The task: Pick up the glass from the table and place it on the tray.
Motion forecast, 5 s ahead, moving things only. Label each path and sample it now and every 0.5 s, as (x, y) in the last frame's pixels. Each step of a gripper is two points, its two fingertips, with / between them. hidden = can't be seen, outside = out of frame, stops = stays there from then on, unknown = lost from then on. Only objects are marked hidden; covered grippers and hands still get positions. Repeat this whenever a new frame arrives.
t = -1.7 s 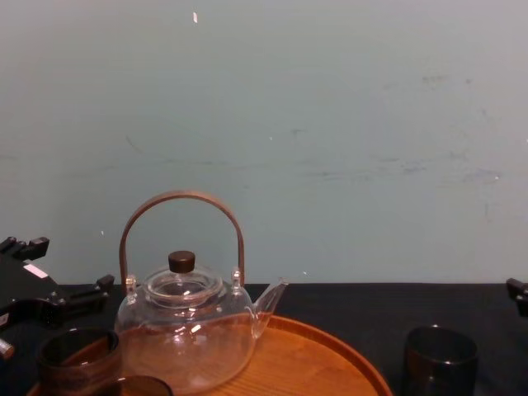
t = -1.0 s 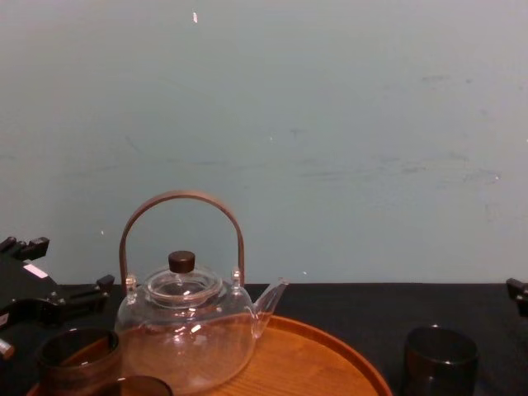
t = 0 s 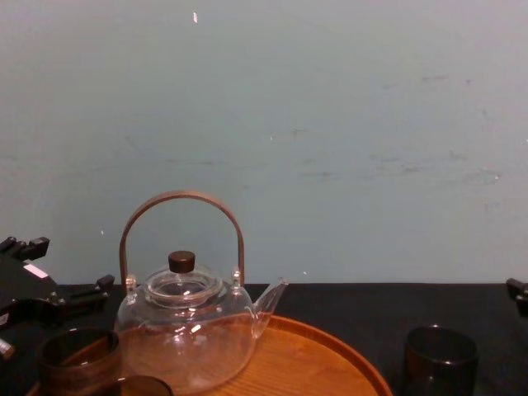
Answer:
right gripper: (510, 286)/(526, 250) outside outside outside outside outside outside outside outside outside (394, 394)/(426, 375)

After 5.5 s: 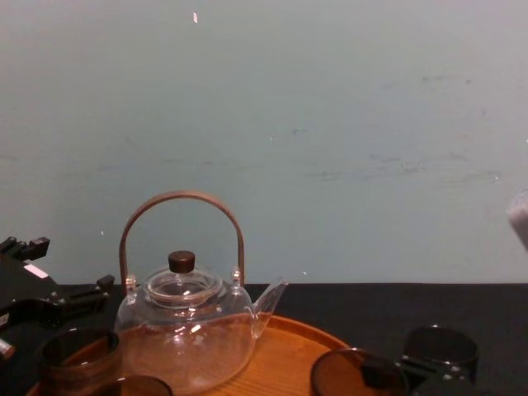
smoky glass cup: (359, 383) (319, 384) (299, 389) (296, 392) (292, 393) stops
right gripper: (328, 394)/(365, 373) (288, 394)/(328, 376) (269, 394)/(310, 388) (264, 394)/(308, 391) (259, 394)/(312, 379) (261, 392)/(320, 354) (292, 357)/(349, 296) (369, 378)/(420, 311) (457, 394)/(502, 348) (499, 394)/(526, 343) (479, 383)/(524, 345)

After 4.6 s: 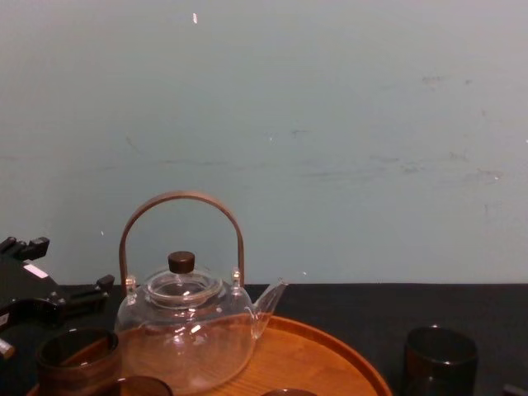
smoky glass cup: (441, 365) (441, 365) (438, 365) (436, 365) (436, 365) (436, 365) (437, 364) (438, 364) (434, 360) (428, 335) (405, 319)
right gripper: (505, 394)/(526, 340) (473, 380)/(523, 346) (443, 374)/(493, 340) (418, 369)/(468, 336) (410, 366)/(461, 336) (408, 365)/(458, 336) (410, 365)/(458, 336) (410, 365)/(457, 337) (407, 360)/(453, 331) (401, 334)/(447, 301) (379, 318)/(425, 282)

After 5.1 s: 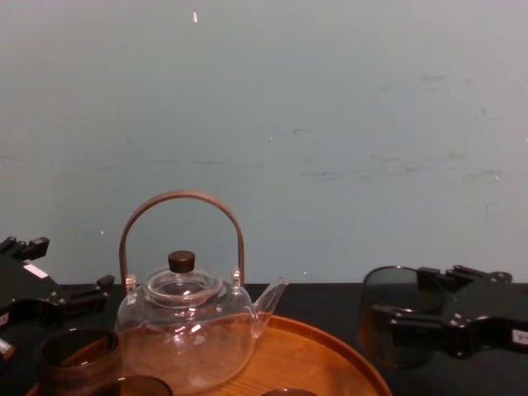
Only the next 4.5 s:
smoky glass cup: (400, 317) (364, 324) (347, 340) (338, 348) (335, 363) stops
right gripper: (374, 316)/(420, 279) (335, 324)/(382, 285) (317, 341)/(364, 303) (309, 350)/(355, 311) (308, 351)/(359, 307) (320, 316)/(370, 275) (407, 271)/(455, 236) (490, 323)/(526, 285) stops

